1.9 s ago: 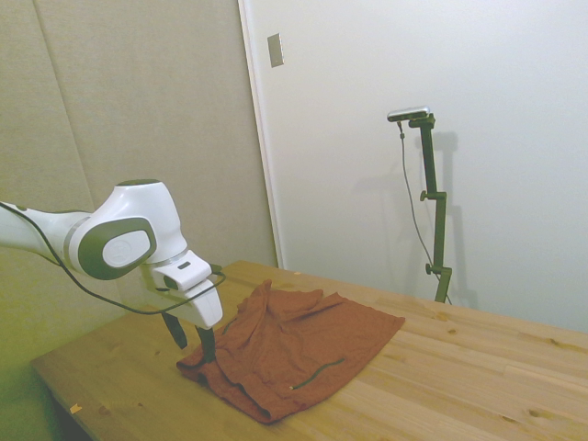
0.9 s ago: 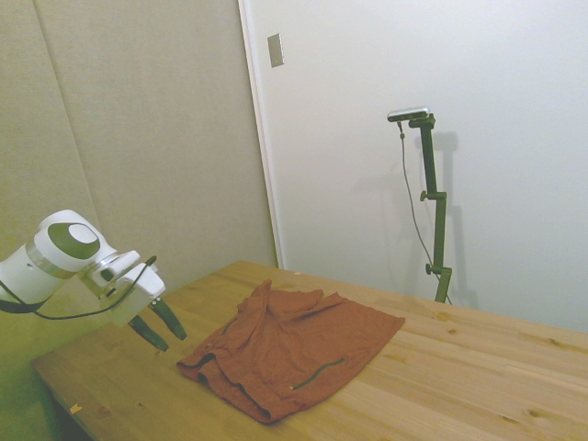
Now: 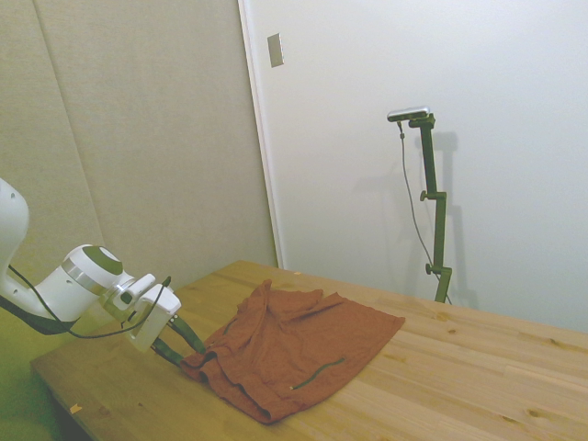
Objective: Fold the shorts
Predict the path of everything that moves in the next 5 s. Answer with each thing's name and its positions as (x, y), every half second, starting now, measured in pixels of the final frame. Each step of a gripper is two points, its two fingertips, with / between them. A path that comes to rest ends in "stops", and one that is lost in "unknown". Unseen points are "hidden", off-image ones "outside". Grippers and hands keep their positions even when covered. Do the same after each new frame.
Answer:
rust-red shorts: (289, 347) (289, 347) (289, 347) (288, 347) (287, 346) (292, 348) (297, 352) stops
gripper: (201, 350)/(188, 365) (200, 352)/(188, 366) (194, 356)/(187, 364) (188, 358)/(187, 360) (178, 334)/(178, 334) (212, 311)/(212, 311) (252, 357)/(252, 357) (282, 406)/(282, 406) (290, 410)/(280, 398) (295, 398)/(274, 377) (232, 321)/(205, 321)

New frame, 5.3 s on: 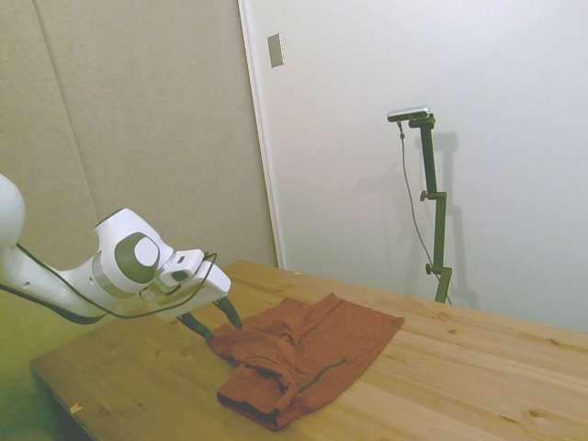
rust-red shorts: (300, 354) (300, 354) (300, 354) (300, 354) (301, 354) (301, 354) (302, 353) (305, 353) (311, 361) stops
gripper: (239, 325)/(213, 334) (218, 331)/(193, 342) (230, 333)/(204, 342) (239, 331)/(214, 339) (234, 335)/(219, 340) (230, 338)/(224, 340) (229, 335)/(229, 335) (279, 301)/(279, 301) (347, 305)/(347, 305) (383, 309)/(383, 309) (400, 309)/(391, 307)

